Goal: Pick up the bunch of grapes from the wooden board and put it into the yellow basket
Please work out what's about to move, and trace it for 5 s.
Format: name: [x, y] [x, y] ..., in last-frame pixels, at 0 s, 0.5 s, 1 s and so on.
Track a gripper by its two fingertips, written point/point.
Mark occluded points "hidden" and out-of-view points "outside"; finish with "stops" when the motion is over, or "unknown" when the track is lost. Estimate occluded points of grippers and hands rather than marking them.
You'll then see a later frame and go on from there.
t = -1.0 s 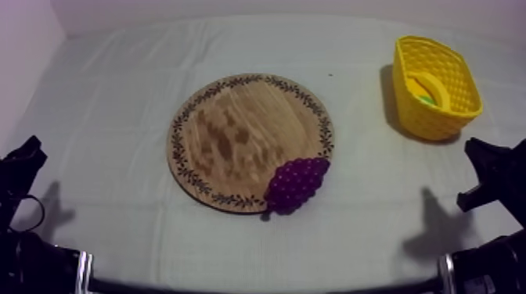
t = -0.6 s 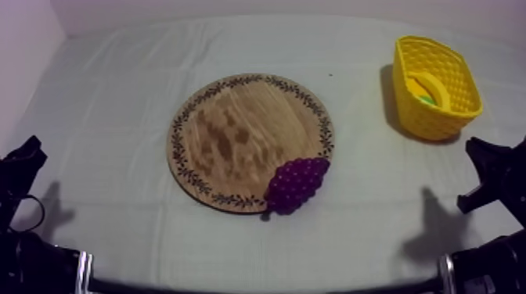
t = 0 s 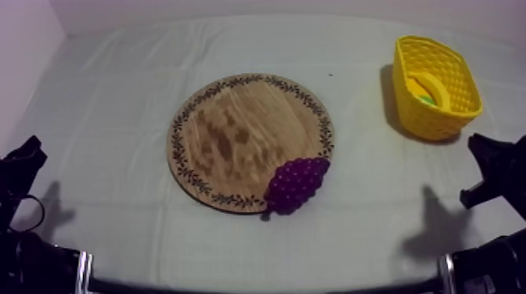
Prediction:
purple grape bunch: [297, 186] [297, 186] [297, 186] [297, 186] [297, 186] [297, 186] [297, 186] [297, 186] [297, 186] [295, 180] [319, 129]
robot's right gripper: [477, 144]/[477, 144] [496, 96]/[497, 95] outside outside [371, 32]/[372, 13] [364, 102]/[350, 42] [350, 168]/[330, 107] [335, 197]/[313, 141] [308, 196]/[290, 143] [309, 198]/[294, 155] [327, 155]/[316, 124]

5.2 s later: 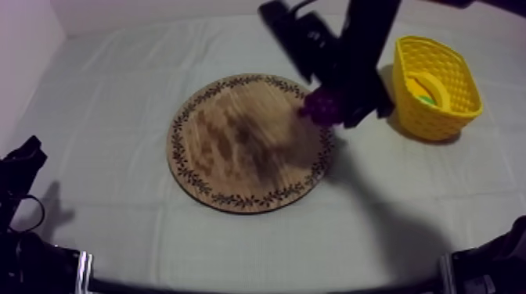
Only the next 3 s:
purple grape bunch: [332, 104] [408, 13] [434, 29] [421, 85] stops
robot's right gripper: [348, 121]/[342, 89] [407, 34]/[423, 15] [434, 33]/[458, 23] [441, 34]/[473, 23] outside [481, 70]/[482, 70] [466, 158]/[467, 158]

